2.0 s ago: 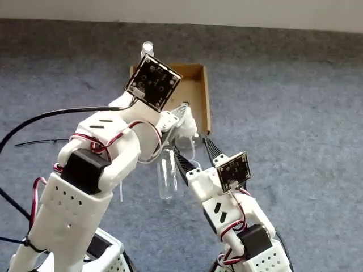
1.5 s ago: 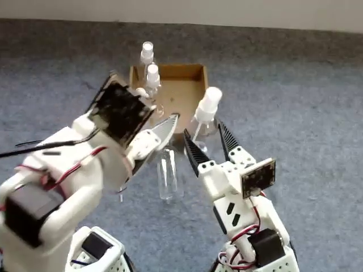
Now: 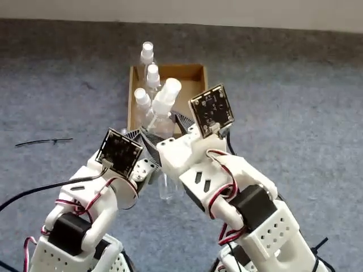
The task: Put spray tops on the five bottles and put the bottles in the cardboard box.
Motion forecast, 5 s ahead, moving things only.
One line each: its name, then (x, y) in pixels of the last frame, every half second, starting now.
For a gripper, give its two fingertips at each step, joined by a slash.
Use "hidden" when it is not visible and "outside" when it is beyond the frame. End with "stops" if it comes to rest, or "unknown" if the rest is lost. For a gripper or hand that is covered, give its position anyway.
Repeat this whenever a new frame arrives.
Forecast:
clear plastic bottle: (158, 133) (162, 131) (160, 129) (160, 128) (162, 125) (169, 112) (191, 80) (192, 72) (189, 69) (186, 67) (185, 64)
white spray top: (166, 99) (172, 98) (170, 95) (170, 94) (172, 92) (180, 80) (203, 53) (203, 46) (197, 45) (192, 44) (190, 42)
left gripper: (142, 129)/(166, 148) (146, 128)/(168, 148) (143, 126)/(167, 146) (142, 125)/(167, 146) (143, 125)/(167, 146) (142, 125)/(165, 143) (142, 129)/(161, 140) (116, 128)/(135, 135) (85, 126)/(104, 129) (53, 123)/(74, 123) (48, 122)/(69, 122)
right gripper: (140, 127)/(172, 112) (144, 126)/(177, 110) (142, 124)/(175, 108) (142, 123)/(175, 107) (143, 121)/(176, 105) (152, 107)/(184, 93) (175, 74)/(206, 65) (178, 66)/(207, 59) (176, 65)/(202, 58) (174, 63)/(198, 58) (174, 60)/(197, 56)

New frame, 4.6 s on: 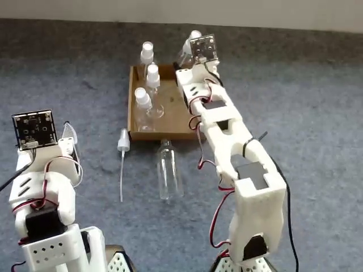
clear plastic bottle: (185, 66) (185, 64) (185, 62) (185, 66) (185, 70) (190, 74) (191, 75) (191, 75) (191, 75) hidden hidden
white spray top: (191, 44) (190, 41) (190, 38) (190, 43) (190, 48) (194, 50) (195, 50) (195, 50) (195, 50) (195, 50) hidden
right gripper: (174, 63)/(197, 58) (173, 60)/(197, 55) (173, 56)/(197, 53) (173, 61)/(197, 57) (173, 66)/(197, 61) (177, 68)/(200, 64) (178, 69)/(209, 64) (178, 70)/(220, 63) (179, 68)/(227, 61) (181, 45)/(234, 39) (166, 94)/(211, 79)

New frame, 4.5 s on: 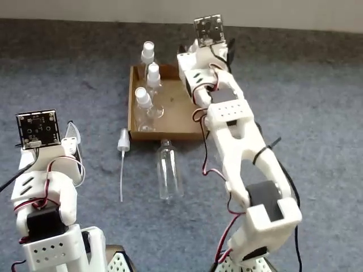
left gripper: (50, 122)/(71, 121) (50, 122)/(71, 121) (50, 122)/(71, 121) (50, 122)/(71, 121) (50, 122)/(71, 121) (50, 122)/(71, 121) (52, 125)/(72, 124) (60, 137)/(79, 136) stops
right gripper: (181, 45)/(234, 39) (166, 94)/(211, 79) (152, 162)/(190, 148) (154, 170)/(184, 162) (168, 177)/(193, 171) (213, 177)/(237, 173) (267, 163)/(292, 165) (276, 159)/(300, 162) (280, 147)/(304, 151) (284, 137)/(307, 141) (285, 134)/(308, 139)

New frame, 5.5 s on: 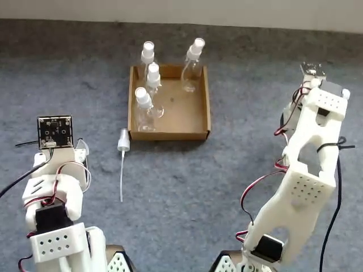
clear plastic bottle: hidden (298, 142) (298, 143) (298, 143) (298, 143) hidden hidden (266, 145) (254, 157) (252, 158) (250, 158)
left gripper: (62, 138)/(80, 138) (64, 139)/(82, 139) (64, 139)/(82, 139) (64, 139)/(82, 139) (64, 139)/(82, 139) (69, 143)/(88, 143) (82, 145)/(101, 147) (112, 140)/(128, 144) (115, 135)/(129, 138) (117, 136)/(129, 138) (118, 136)/(128, 138)
right gripper: (286, 131)/(309, 136) (282, 131)/(310, 136) (282, 131)/(312, 137) (280, 137)/(310, 142) (279, 139)/(305, 144) (277, 120)/(303, 124) (271, 108)/(298, 111) (248, 142)/(278, 140) (234, 154)/(264, 149) (232, 155)/(262, 149) (230, 155)/(260, 150)

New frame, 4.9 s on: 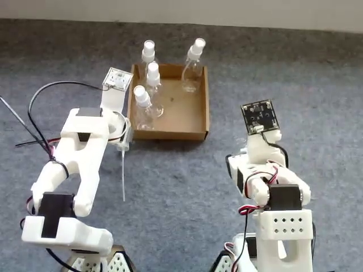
clear plastic bottle: (250, 158) (250, 158) (250, 158) (250, 158) (250, 158) (185, 136) (180, 147) (180, 151) (187, 149) stops
white spray top: (123, 151) (113, 153) (88, 157) (95, 159) hidden (86, 94) (137, 75) (192, 74) (209, 81) (210, 88) (198, 100)
left gripper: (119, 136)/(129, 138) (109, 138)/(119, 140) (88, 142)/(98, 144) (94, 143)/(104, 146) (69, 112)/(81, 113) (80, 77)/(94, 77) (138, 49)/(158, 57) (200, 46)/(220, 57) (220, 55)/(238, 67) (220, 64)/(238, 75) (204, 79)/(220, 88)
right gripper: (230, 155)/(260, 150) (230, 155)/(260, 150) (230, 155)/(260, 150) (230, 155)/(260, 150) (230, 155)/(260, 150) (165, 132)/(194, 120) (159, 141)/(185, 127) (159, 144)/(185, 130) (167, 139)/(193, 127) stops

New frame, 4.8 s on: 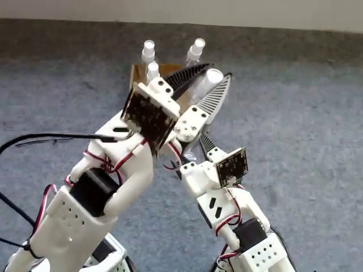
clear plastic bottle: (187, 149) (187, 149) (187, 149) (187, 149) (187, 149) (187, 149) (189, 147) (204, 128) (201, 98) (193, 94) (191, 101)
white spray top: (205, 87) (187, 120) (182, 126) (180, 128) (180, 128) (179, 128) (182, 125) (202, 106) (198, 75) (190, 70) (188, 77)
left gripper: (213, 64)/(231, 74) (191, 101)/(204, 110) (183, 112)/(199, 121) (178, 98)/(196, 108) (154, 90)/(172, 97) (161, 98)/(179, 106) (158, 91)/(175, 99) (82, 117)/(100, 118) (56, 136)/(70, 134) (59, 143)/(71, 141) (59, 144)/(71, 142)
right gripper: (167, 139)/(193, 127) (167, 139)/(193, 127) (167, 139)/(193, 127) (167, 138)/(193, 126) (167, 138)/(192, 126) (167, 138)/(192, 126) (169, 135)/(195, 124) (186, 113)/(216, 105) (184, 84)/(215, 79) (178, 80)/(205, 77) (177, 88)/(202, 86)

